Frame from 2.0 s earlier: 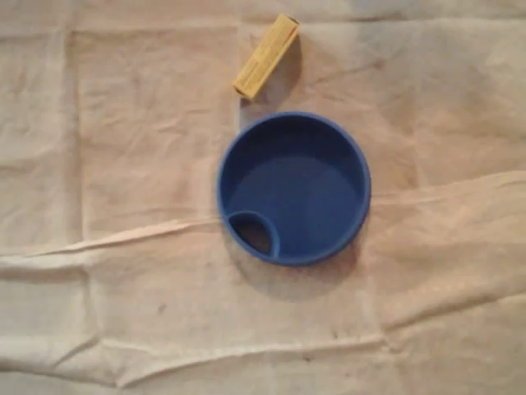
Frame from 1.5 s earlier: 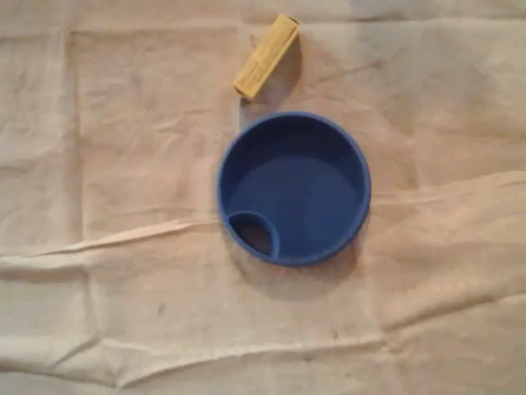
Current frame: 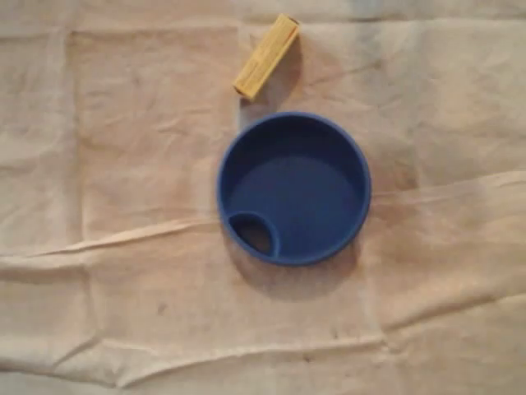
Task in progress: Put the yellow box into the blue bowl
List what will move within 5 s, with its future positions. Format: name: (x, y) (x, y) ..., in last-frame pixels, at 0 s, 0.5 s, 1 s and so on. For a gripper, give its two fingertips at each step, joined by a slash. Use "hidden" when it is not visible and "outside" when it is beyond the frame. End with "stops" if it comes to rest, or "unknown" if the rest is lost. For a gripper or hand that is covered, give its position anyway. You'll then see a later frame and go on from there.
black robot gripper: outside (372, 13)/(380, 15) (310, 20)/(318, 22) (279, 14)/(299, 21) (269, 6)/(306, 17) (259, 10)/(298, 16) (259, 18)/(300, 22) (266, 28)/(309, 33) (270, 35)/(312, 40) (269, 35)/(304, 41) (269, 35)/(297, 41)

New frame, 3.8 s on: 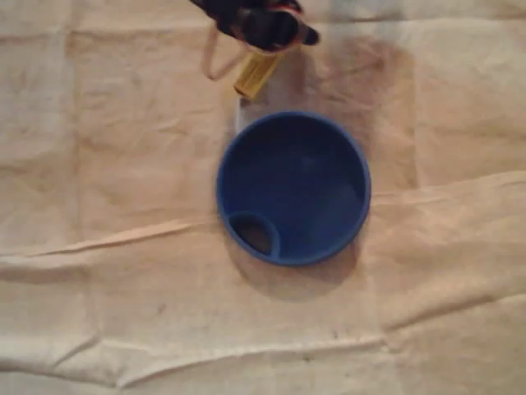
yellow medicine box: (266, 57) (266, 57) (266, 57) (265, 57) (265, 58) (245, 50) (230, 34) (256, 42) (287, 101) (265, 141) (285, 165)
black robot gripper: (270, 35)/(315, 39) (270, 35)/(307, 40) (269, 35)/(299, 41) (268, 35)/(294, 41) (267, 35)/(290, 42) (249, 23)/(271, 32) (240, 4)/(265, 6) (270, 1)/(296, 13) (313, 60)/(336, 81) (302, 112)/(319, 132) (326, 134)/(341, 156)

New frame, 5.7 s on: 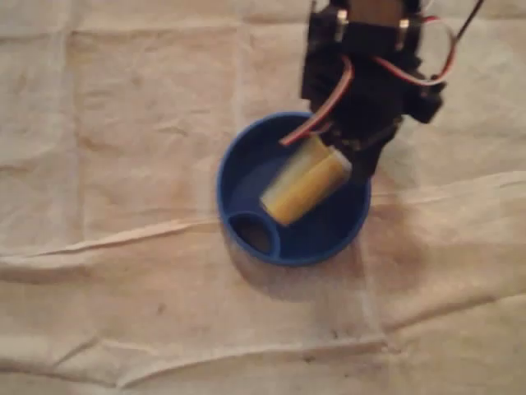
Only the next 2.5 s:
yellow medicine box: (306, 180) (300, 175) (294, 169) (291, 165) stops
black robot gripper: (332, 142)/(358, 183) (328, 98)/(348, 125) (323, 55)/(337, 67) (321, 29)/(330, 32) outside outside

